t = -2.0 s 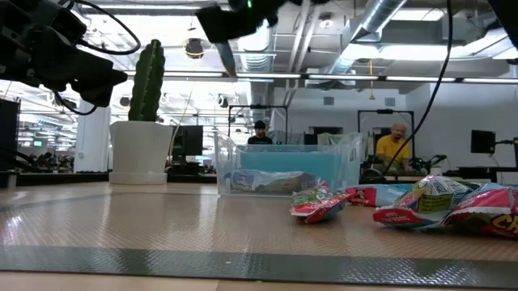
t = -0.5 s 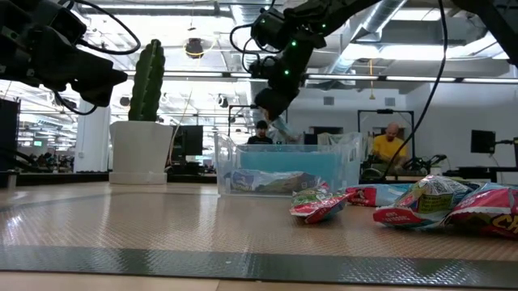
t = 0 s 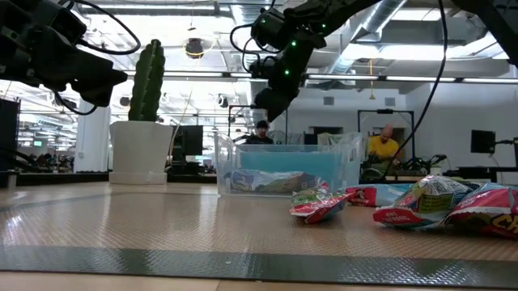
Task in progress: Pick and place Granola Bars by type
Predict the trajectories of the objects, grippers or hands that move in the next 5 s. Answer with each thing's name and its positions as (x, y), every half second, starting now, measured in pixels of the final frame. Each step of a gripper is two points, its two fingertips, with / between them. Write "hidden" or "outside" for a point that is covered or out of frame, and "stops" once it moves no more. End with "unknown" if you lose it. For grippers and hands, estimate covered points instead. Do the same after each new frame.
red Chewy granola bar: (495, 210) (495, 210) (495, 210) (495, 210) (495, 210) (499, 209) (502, 208) (472, 167) (364, 111) (217, 74) (209, 86)
robot's right gripper: (270, 120)/(275, 113) (285, 105)/(288, 102) (377, 70)/(375, 80) outside outside outside outside (516, 202)/(513, 202) (356, 104)/(356, 104) (166, 30)/(166, 31) (195, 78)/(195, 78)

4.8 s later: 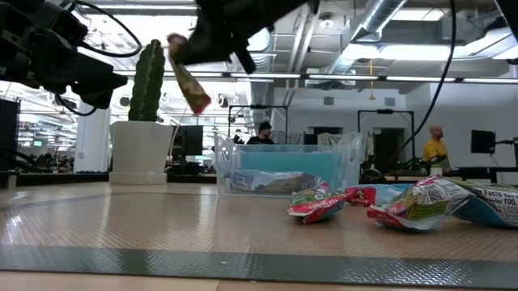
red Chewy granola bar: (187, 76) (242, 101) (277, 113) (291, 124) hidden hidden hidden hidden hidden hidden hidden
blue and red granola bar: (401, 196) (401, 196) (401, 196) (401, 196) (401, 196) (401, 196) (401, 196) (402, 195) (402, 195) (397, 194) (302, 119)
clear plastic bin: (287, 166) (287, 166) (287, 166) (287, 166) (287, 166) (287, 166) (287, 166) (287, 166) (287, 166) (287, 166) (276, 166)
robot's right gripper: (178, 60)/(178, 60) (229, 92)/(229, 92) (273, 109)/(273, 109) (279, 117)/(279, 117) (281, 126)/(284, 125) (333, 117)/(331, 117) (398, 106)/(393, 110) (404, 176)/(405, 176) (400, 208)/(402, 206) (401, 205)/(401, 205) (298, 126)/(299, 129)

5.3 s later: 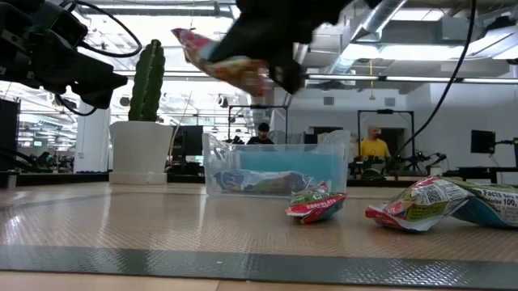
blue and red granola bar: (222, 62) (253, 97) (281, 124) (287, 133) hidden hidden hidden hidden hidden hidden hidden
blue granola bar with nutrition label: (449, 204) (449, 204) (449, 204) (449, 204) (449, 204) (449, 204) (449, 204) (449, 204) (447, 203) (418, 155) (285, 31)
red, green and blue chocolate granola bar: (316, 204) (316, 204) (316, 204) (316, 204) (316, 204) (316, 204) (316, 204) (316, 204) (316, 204) (311, 204) (305, 205)
robot's right gripper: (218, 65)/(219, 69) (228, 89)/(229, 90) (278, 124)/(279, 124) (284, 128)/(287, 127) (301, 131)/(306, 127) (419, 84)/(409, 92) (516, 107)/(465, 124) (504, 177)/(448, 177) (473, 205)/(440, 200) (445, 205)/(444, 205) (255, 2)/(255, 3)

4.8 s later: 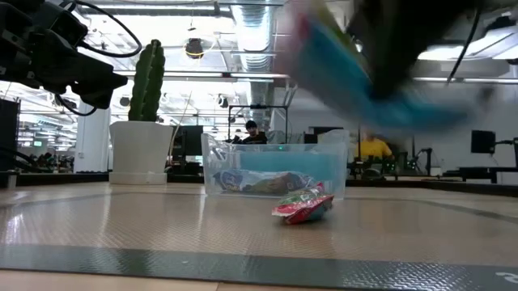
blue granola bar with nutrition label: (376, 85) (238, 30) (244, 85) (282, 105) (291, 119) hidden hidden hidden hidden hidden hidden
robot's right gripper: (373, 106)/(371, 107) outside (242, 92)/(242, 92) (281, 108)/(282, 108) (292, 118)/(296, 116) (290, 117)/(298, 116) (355, 61)/(336, 76) (336, 91)/(300, 75) (341, 170)/(297, 155) (337, 208)/(290, 194) (321, 207)/(299, 200)

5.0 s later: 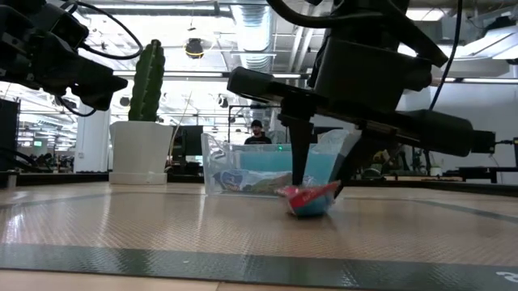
red, green and blue chocolate granola bar: (310, 198) (255, 168) (255, 145) (256, 121) (263, 111) (278, 119) (284, 124) (283, 128) hidden hidden hidden
robot's right gripper: (321, 207)/(299, 200) (268, 176)/(262, 173) (170, 52)/(171, 50) (231, 80)/(232, 79) (268, 113)/(268, 112) (284, 121)/(285, 120) (290, 125)/(292, 118) (290, 129)/(293, 119) (286, 126)/(288, 117) (330, 99)/(327, 101) (391, 84)/(374, 102)

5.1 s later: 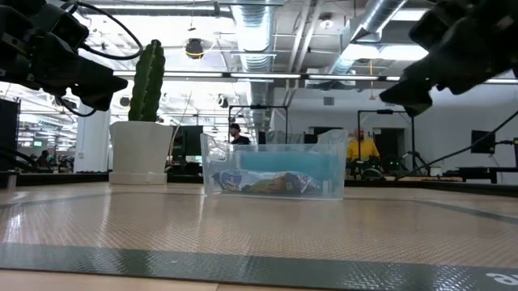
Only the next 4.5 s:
robot's right gripper: (400, 77)/(378, 98) (432, 81)/(402, 103) (442, 107)/(413, 125) (420, 122)/(405, 135) stops

